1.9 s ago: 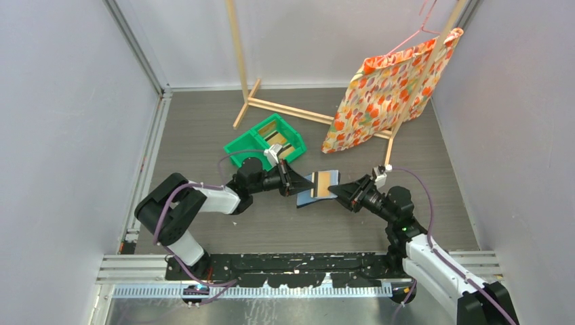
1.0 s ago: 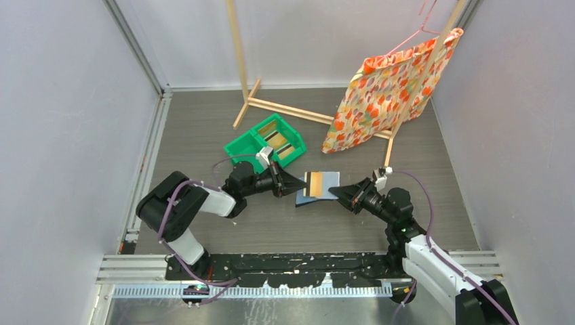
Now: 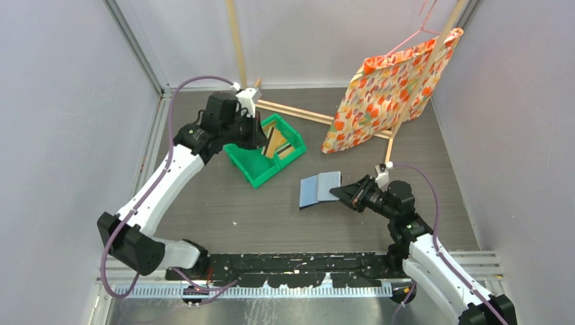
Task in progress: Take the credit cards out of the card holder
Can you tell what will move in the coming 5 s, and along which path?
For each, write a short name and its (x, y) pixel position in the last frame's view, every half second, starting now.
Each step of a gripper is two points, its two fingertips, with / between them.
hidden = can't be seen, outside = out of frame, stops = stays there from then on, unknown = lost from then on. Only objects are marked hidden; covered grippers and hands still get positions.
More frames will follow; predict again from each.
black card holder with blue sleeves: (320, 189) (321, 193) (321, 193) (321, 194) (321, 195) (320, 196) (320, 196) (320, 196) (320, 199) (321, 209) (322, 209)
robot's left gripper: (267, 141)/(268, 142) (268, 134)/(268, 134) (274, 124)/(275, 124) (276, 129)/(276, 129) (273, 128)/(273, 128) (270, 131)/(271, 131) (267, 128)/(268, 129) (269, 125)/(270, 126) (274, 145)/(276, 145) (302, 203)/(304, 204) (307, 207)/(310, 207)
robot's right gripper: (331, 191)/(332, 192) (331, 194)/(332, 195) (331, 194)/(331, 195) (331, 195)/(331, 196) (331, 196)/(331, 198) (330, 196)/(331, 198) (330, 195)/(330, 196) (330, 195)/(330, 196) (329, 198)/(330, 199) (341, 204)/(352, 212) (338, 202)/(348, 209)

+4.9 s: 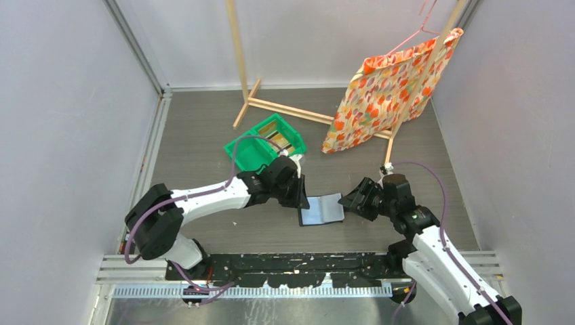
robot's left gripper: (306, 206)/(309, 207) (304, 216)/(307, 216) (305, 214)/(308, 214) (307, 214)/(309, 214) (304, 215)/(307, 215) (290, 203)/(294, 204) (289, 200)/(293, 200) (305, 211)/(309, 211) (302, 211)/(306, 212) (299, 215)/(302, 215) (299, 209)/(303, 210)
robot's right gripper: (339, 202)/(350, 209) (330, 204)/(341, 211) (331, 208)/(341, 214) (327, 206)/(337, 213) (322, 205)/(330, 212) (308, 209)/(316, 214) (313, 199)/(322, 203) (332, 206)/(343, 212) stops

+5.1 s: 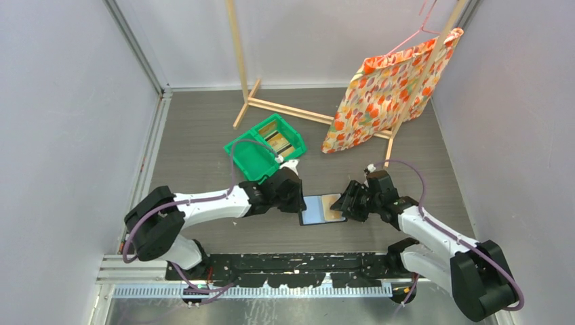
gold card with black stripe: (332, 207) (332, 207) (332, 207) (331, 207) (329, 206) (327, 205) (326, 204) (323, 203) (313, 209) stops
robot's left gripper: (301, 207)/(305, 207) (303, 213)/(306, 213) (303, 213)/(307, 213) (303, 213)/(307, 213) (303, 213)/(307, 213) (304, 213)/(307, 213) (304, 214)/(307, 215) (297, 207)/(301, 208) (274, 204)/(280, 204) (288, 211)/(294, 211) (291, 207)/(297, 206)
robot's right gripper: (332, 208)/(342, 214) (328, 207)/(337, 213) (326, 204)/(336, 210) (331, 206)/(342, 212) (326, 204)/(336, 210) (325, 203)/(334, 210) (322, 203)/(330, 210) (319, 203)/(327, 210) (316, 205)/(325, 211) (339, 198)/(353, 203) (336, 203)/(350, 207)

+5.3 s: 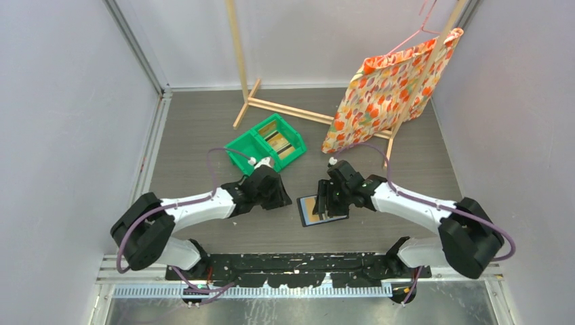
gold card with black stripe: (313, 209) (313, 209) (313, 209) (317, 208) stops
robot's left gripper: (284, 202)/(290, 201) (290, 208)/(298, 206) (290, 211)/(297, 208) (302, 207)/(310, 202) (307, 206)/(314, 201) (307, 208)/(313, 204) (308, 207)/(313, 205) (315, 207)/(316, 206) (315, 206)/(317, 204) (316, 204)/(318, 202) (314, 203)/(316, 200)
robot's right gripper: (314, 212)/(328, 214) (312, 212)/(324, 216) (322, 205)/(336, 207) (340, 196)/(354, 200) (335, 194)/(348, 199) stops

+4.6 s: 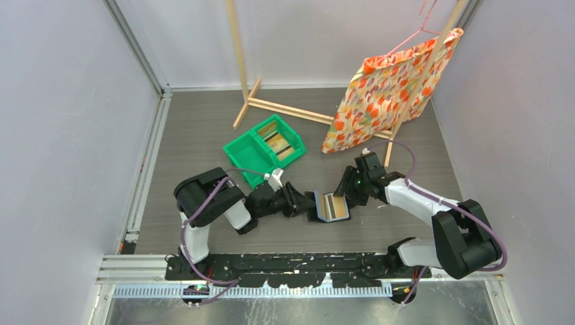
black card holder with blue sleeves: (328, 207) (328, 207) (328, 207) (328, 207) (328, 207) (325, 209) (312, 199) (306, 193) (311, 185) (309, 180) (312, 176)
gold card with black stripe: (322, 207) (322, 207) (321, 207) (321, 207) (321, 207) (318, 209) (309, 199) (303, 192) (308, 184) (308, 179) (308, 175)
robot's left gripper: (314, 205)/(316, 202) (312, 203)/(315, 200) (312, 202)/(315, 198) (314, 201)/(316, 199) (314, 203)/(314, 202) (311, 205)/(312, 204) (302, 194)/(303, 194) (294, 187)/(295, 187) (300, 179)/(300, 178) (300, 175)/(300, 175) (300, 171)/(300, 171)
robot's right gripper: (335, 195)/(348, 201) (335, 195)/(348, 201) (335, 195)/(348, 201) (335, 195)/(348, 201) (335, 196)/(348, 201) (343, 199)/(357, 205) (334, 187)/(347, 193) (317, 181)/(322, 188) (314, 181)/(317, 189) (313, 178)/(314, 187) (315, 177)/(314, 181)

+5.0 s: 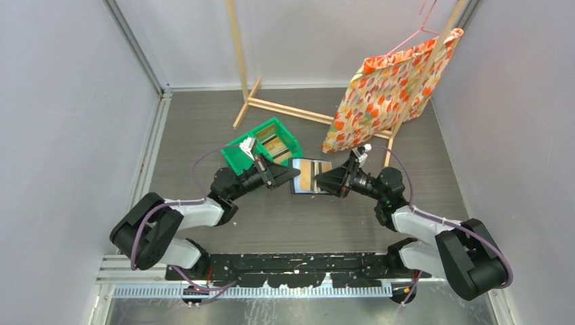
black card holder with blue sleeves: (312, 176) (315, 177) (313, 177) (296, 182) (267, 193) (252, 217) stops
gold card with black stripe: (308, 175) (310, 175) (310, 176) (315, 177) (312, 159) (288, 142) (279, 142) (275, 144) stops
robot's left gripper: (300, 172)/(300, 171) (301, 173)/(301, 173) (298, 173)/(298, 173) (282, 175)/(282, 174) (255, 189)/(256, 189) (243, 211)/(244, 211) stops
robot's right gripper: (315, 177)/(314, 181) (316, 175)/(315, 177) (316, 178)/(316, 178) (321, 182)/(321, 182) (316, 163)/(316, 163) (288, 141)/(288, 141) (283, 134)/(283, 134) (274, 136)/(274, 137) (271, 137)/(271, 137) (266, 135)/(269, 138) (259, 130)/(267, 137)

